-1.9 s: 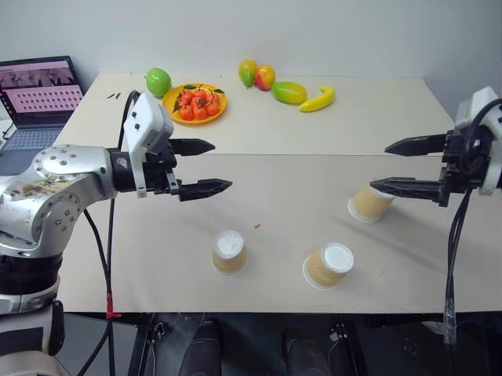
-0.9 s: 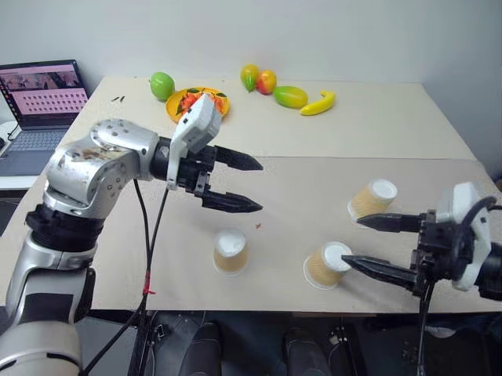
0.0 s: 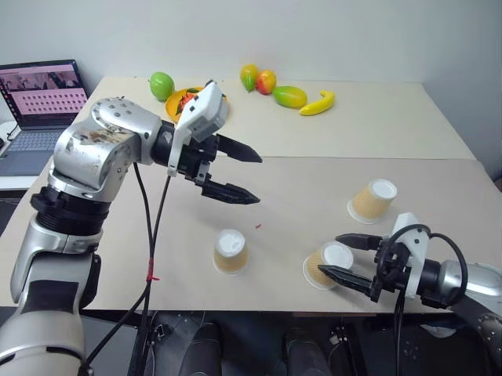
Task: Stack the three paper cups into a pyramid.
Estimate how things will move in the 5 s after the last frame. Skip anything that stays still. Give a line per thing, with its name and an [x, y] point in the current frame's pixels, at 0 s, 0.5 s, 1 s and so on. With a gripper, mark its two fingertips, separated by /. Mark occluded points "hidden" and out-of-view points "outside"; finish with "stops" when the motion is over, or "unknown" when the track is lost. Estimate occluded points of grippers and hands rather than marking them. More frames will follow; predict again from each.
brown paper cup: [328, 266] [325, 259] [294, 221] [269, 209] stops
brown paper cup: [371, 201] [371, 201] hidden [371, 201] [371, 201] [371, 201] [371, 201] [371, 201] [363, 201] [347, 199] [324, 207]
left gripper: [263, 161]/[260, 201] [259, 160]/[258, 199] [246, 157]/[250, 196] [227, 166]/[238, 203] [227, 167]/[241, 204] [236, 166]/[248, 203] [243, 165]/[253, 202] [240, 164]/[250, 201] [235, 168]/[247, 205] [232, 168]/[245, 204] [231, 168]/[244, 204]
right gripper: [334, 238]/[317, 266] [336, 236]/[319, 261] [303, 199]/[289, 222] [273, 187]/[263, 211] [271, 184]/[265, 211] [366, 152]/[347, 178] [414, 183]/[389, 202] [389, 189]/[367, 207] [375, 182]/[357, 200] [360, 178]/[342, 198] [334, 185]/[319, 206]

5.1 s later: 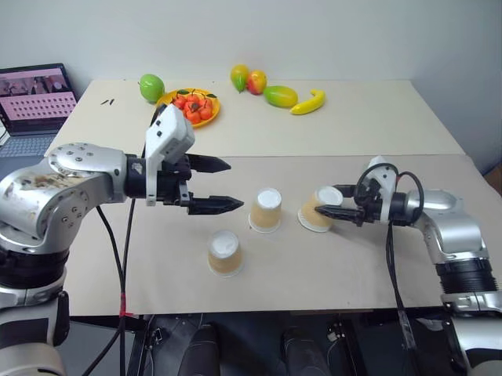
brown paper cup: [319, 209] [306, 211] [294, 210] [298, 212] [299, 211] [300, 209] [301, 207] [301, 207] [297, 208] stops
left gripper: [231, 168]/[244, 204] [231, 167]/[244, 203] [232, 166]/[246, 203] [236, 164]/[249, 201] [239, 164]/[252, 201] [241, 164]/[254, 201] [243, 164]/[256, 201] [241, 162]/[254, 199] [240, 161]/[254, 198] [234, 164]/[249, 200] [206, 177]/[225, 209]
right gripper: [329, 187]/[315, 208] [315, 188]/[301, 211] [301, 187]/[288, 211] [307, 194]/[287, 223] [314, 191]/[298, 219] [326, 188]/[311, 213] [337, 185]/[324, 208] [329, 183]/[317, 206] [334, 184]/[322, 207] [345, 186]/[334, 210] [335, 184]/[331, 216]

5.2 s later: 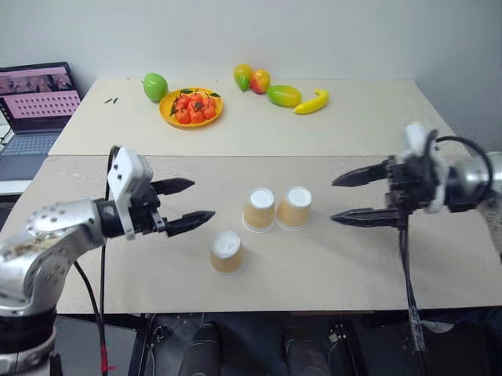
brown paper cup: [227, 253] [227, 253] [227, 253] [227, 253] [223, 210] [218, 168] [229, 138] [286, 158] [287, 183] stops
left gripper: [195, 183]/[216, 212] [196, 203]/[217, 234] [203, 220]/[224, 252] [212, 230]/[235, 261] [209, 181]/[236, 210] [206, 131]/[237, 158] [223, 97]/[253, 122] [298, 126]/[313, 148] [300, 152]/[313, 176] [301, 152]/[315, 176] [301, 149]/[317, 178]
right gripper: [331, 183]/[329, 218] [316, 179]/[316, 212] [314, 176]/[313, 208] [312, 171]/[311, 202] [316, 172]/[313, 203] [319, 174]/[315, 204] [325, 180]/[317, 209] [334, 196]/[320, 226] [336, 195]/[320, 224] [337, 190]/[322, 219] [339, 190]/[324, 219]

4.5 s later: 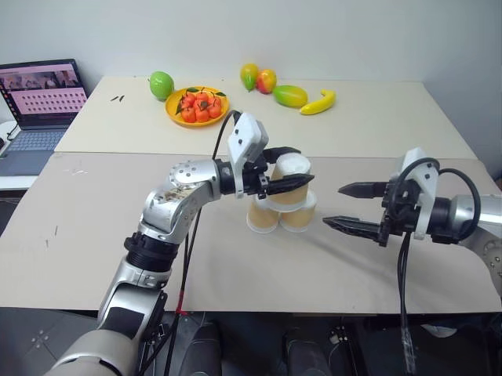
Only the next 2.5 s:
left gripper: [301, 152]/[315, 176] [301, 149]/[317, 178] [302, 144]/[321, 177] [287, 106]/[313, 133] [208, 37]/[246, 42] [198, 185]/[220, 212]
right gripper: [337, 190]/[322, 219] [339, 190]/[324, 219] [340, 190]/[325, 219] [344, 187]/[329, 216] [366, 184]/[351, 211] [364, 211]/[351, 237]

